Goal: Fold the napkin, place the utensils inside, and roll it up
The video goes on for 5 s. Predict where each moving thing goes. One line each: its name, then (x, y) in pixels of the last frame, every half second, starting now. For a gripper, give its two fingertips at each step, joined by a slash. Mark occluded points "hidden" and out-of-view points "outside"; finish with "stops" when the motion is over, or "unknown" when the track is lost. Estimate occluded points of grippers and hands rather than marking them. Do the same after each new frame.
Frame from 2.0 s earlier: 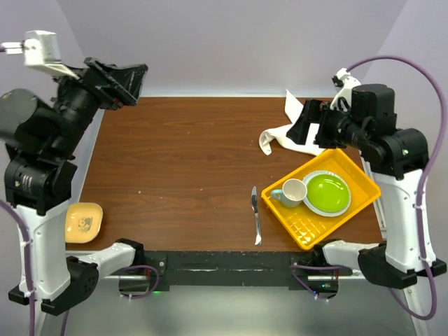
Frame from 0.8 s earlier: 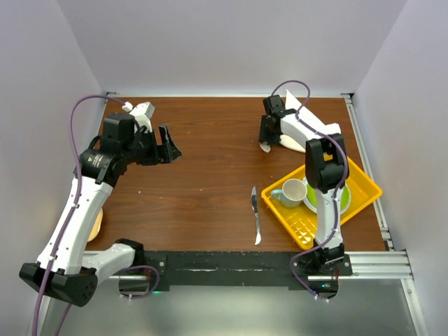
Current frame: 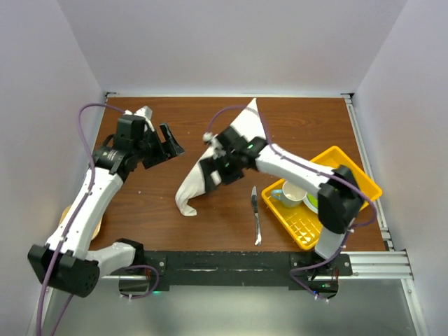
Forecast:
white cloth napkin: (222, 155) (222, 155) (222, 155) (221, 160) (215, 190) (214, 204) stops
robot's left gripper: (165, 159)/(183, 151) (188, 170)/(199, 168) (188, 179)/(197, 178) (182, 173)/(192, 173) (167, 171)/(180, 167) (190, 181)/(199, 177) (196, 187)/(202, 182) (196, 187)/(201, 182) (197, 179)/(202, 174) (199, 184)/(202, 181) (200, 181)/(200, 181)
robot's right gripper: (207, 191)/(225, 183) (222, 133)/(237, 137) (210, 141)/(228, 143) (210, 145)/(211, 145) (201, 178)/(201, 178) (215, 185)/(215, 185) (214, 185)/(214, 185) (214, 185)/(214, 185) (214, 185)/(214, 185) (214, 185)/(214, 185) (207, 183)/(214, 182)

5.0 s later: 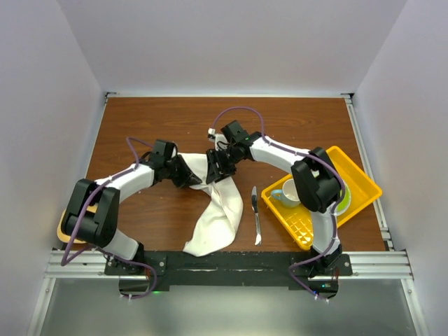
white cloth napkin: (214, 204) (212, 201) (203, 128) (194, 143) (190, 147) (188, 150) (187, 151) (186, 152) (186, 153) (189, 136) (190, 140)
robot's left gripper: (200, 181)/(200, 181) (198, 181)/(198, 181) (123, 123)/(123, 123) (131, 183)/(131, 183) (127, 187)/(146, 175) (141, 117)/(159, 112) (153, 121)/(168, 117) (158, 116)/(167, 114) (165, 115)/(165, 115) (153, 99)/(153, 99) (93, 100)/(93, 100)
robot's right gripper: (207, 183)/(215, 181) (207, 173)/(207, 173) (261, 93)/(261, 93) (257, 109)/(257, 109) (256, 108)/(256, 108) (239, 117)/(239, 117) (243, 127)/(243, 127) (245, 135)/(245, 135) (248, 130)/(248, 130) (257, 110)/(257, 110) (269, 126)/(269, 126)

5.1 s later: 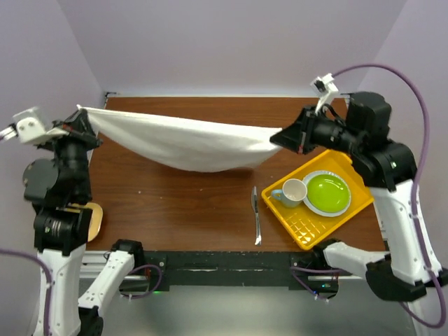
white cloth napkin: (190, 141) (188, 160) (186, 178) (184, 182) (182, 180) (183, 181) (183, 181) (184, 176) (186, 171) stops
robot's left gripper: (83, 107)/(83, 107) (82, 100)/(82, 100) (126, 112)/(126, 112) (133, 118)/(133, 118) (117, 112)/(138, 104) (123, 152)/(145, 143) (144, 189)/(163, 179) (151, 182)/(161, 178) (154, 173)/(163, 169) (133, 169)/(151, 157) (98, 162)/(115, 142)
robot's right gripper: (272, 136)/(272, 136) (272, 118)/(272, 118) (244, 128)/(244, 128) (239, 137)/(239, 137) (248, 110)/(262, 121) (219, 141)/(233, 140) (218, 187)/(232, 182) (221, 186)/(234, 181) (223, 165)/(237, 161) (208, 170)/(228, 161) (163, 188)/(177, 177)

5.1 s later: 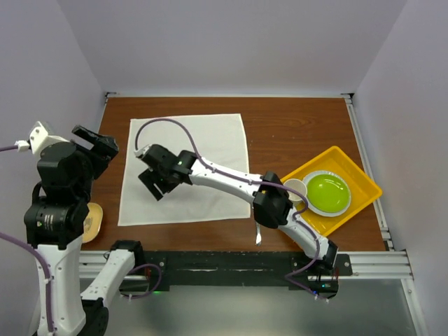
white cloth napkin: (186, 170) (186, 170) (186, 170) (186, 170) (186, 170) (186, 170) (184, 171) (183, 171) (188, 165) (199, 158) (202, 153)
robot's left gripper: (94, 157)/(112, 137) (112, 174)/(127, 157) (122, 222)/(132, 208) (119, 231)/(123, 217) (117, 224)/(120, 216) (117, 228)/(120, 218) (116, 225)/(117, 221) (117, 222)/(117, 222) (124, 185)/(124, 185) (175, 139)/(175, 139) (198, 118)/(198, 118)
robot's right gripper: (156, 195)/(170, 183) (139, 219)/(154, 202) (207, 172)/(226, 165) (222, 167)/(241, 159) (225, 164)/(244, 156) (226, 163)/(245, 156) (227, 163)/(246, 156) (229, 165)/(248, 158) (234, 168)/(254, 161) (236, 170)/(250, 165) (239, 175)/(245, 174)

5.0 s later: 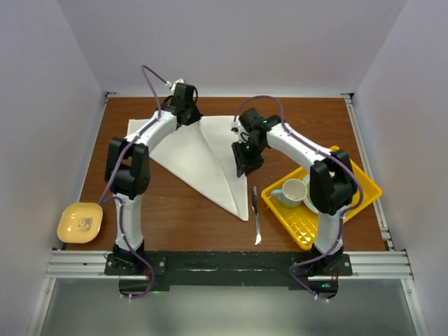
robot's left gripper: (198, 118)/(198, 118) (212, 113)/(212, 113) (219, 113)/(219, 113) (224, 113)/(224, 113) (233, 116)/(233, 116) (234, 110)/(234, 110) (218, 111)/(230, 109) (183, 115)/(183, 115) (169, 130)/(169, 130) (155, 131)/(159, 129) (160, 135)/(168, 132)
robot's right gripper: (239, 175)/(245, 174) (269, 153)/(277, 154) (272, 155)/(279, 156) (271, 159)/(279, 160) (272, 163)/(280, 164) (272, 163)/(280, 164) (260, 165)/(273, 166) (236, 187)/(247, 187) (238, 208)/(246, 208) (234, 197)/(252, 196) (243, 112)/(254, 115)

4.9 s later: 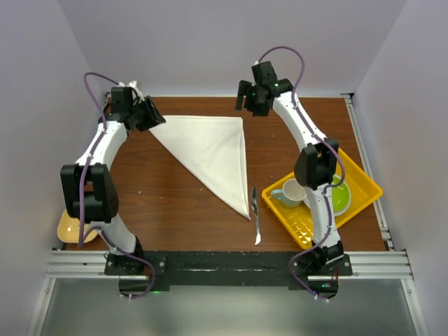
robot's left gripper: (156, 124)/(164, 121) (161, 147)/(169, 144) (161, 147)/(169, 145) (160, 143)/(168, 140) stops
robot's right gripper: (235, 112)/(252, 115) (238, 111)/(248, 114) (236, 116)/(245, 118) (236, 117)/(244, 118) (239, 118)/(243, 119) (240, 118)/(241, 118) (240, 118)/(242, 119) (240, 119)/(242, 120) (241, 119)/(242, 119) (241, 116)/(242, 116) (240, 112)/(240, 112)

